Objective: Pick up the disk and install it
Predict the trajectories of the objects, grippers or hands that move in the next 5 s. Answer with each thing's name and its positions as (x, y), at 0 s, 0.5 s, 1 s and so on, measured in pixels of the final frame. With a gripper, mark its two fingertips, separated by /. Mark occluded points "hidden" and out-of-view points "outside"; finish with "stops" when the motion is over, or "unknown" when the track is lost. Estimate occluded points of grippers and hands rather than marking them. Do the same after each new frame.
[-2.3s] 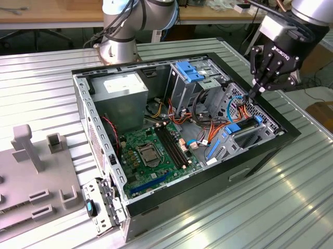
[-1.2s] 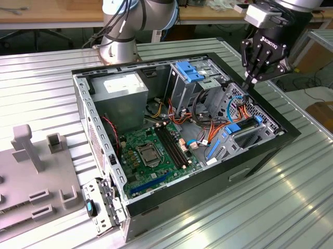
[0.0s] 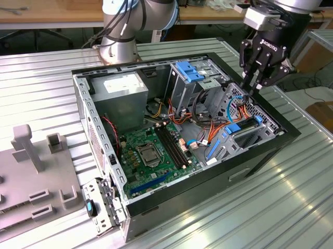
gripper: (246, 88)/(253, 94) (247, 89)/(255, 95) (247, 90)/(255, 95) (246, 91)/(255, 96) (246, 91)/(255, 95) (245, 90)/(254, 94) (246, 92)/(255, 96) (245, 94)/(254, 98) (245, 95)/(253, 98) (248, 96)/(250, 97) (247, 97)/(250, 98)

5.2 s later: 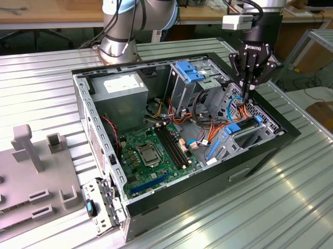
blue SATA cable with black plug: (236, 105) (236, 106) (236, 106) (236, 106) (236, 107) (236, 107) (236, 108) (236, 109) (236, 110) stops
gripper: (247, 97)/(250, 98) (245, 96)/(252, 99) (245, 97)/(252, 100) (248, 100)/(255, 103) (248, 101)/(254, 103) (250, 102)/(252, 102) (249, 104)/(251, 105) (247, 106)/(250, 107) (249, 109)/(251, 110) (249, 112)/(251, 114) (249, 112)/(251, 113)

